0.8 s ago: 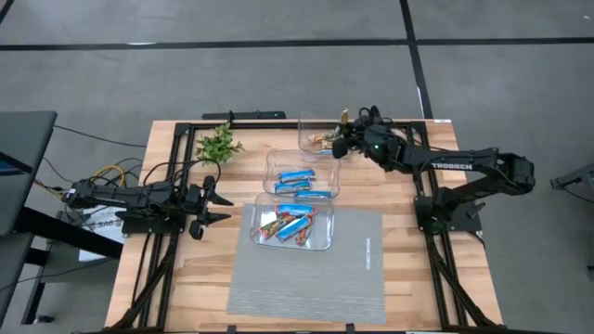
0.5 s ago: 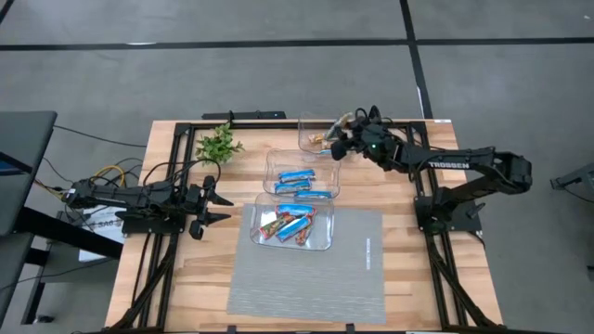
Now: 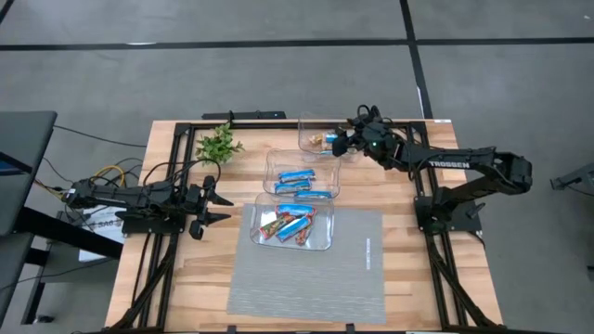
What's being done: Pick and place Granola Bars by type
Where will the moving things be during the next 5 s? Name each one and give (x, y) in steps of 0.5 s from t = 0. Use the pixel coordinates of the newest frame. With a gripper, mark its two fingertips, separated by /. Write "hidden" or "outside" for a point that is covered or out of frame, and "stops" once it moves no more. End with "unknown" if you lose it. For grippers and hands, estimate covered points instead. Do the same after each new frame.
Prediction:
robot's right gripper: (335, 127)/(347, 120) (320, 158)/(324, 148) (350, 193)/(348, 180) (373, 213)/(367, 200) (379, 219)/(372, 205) stops

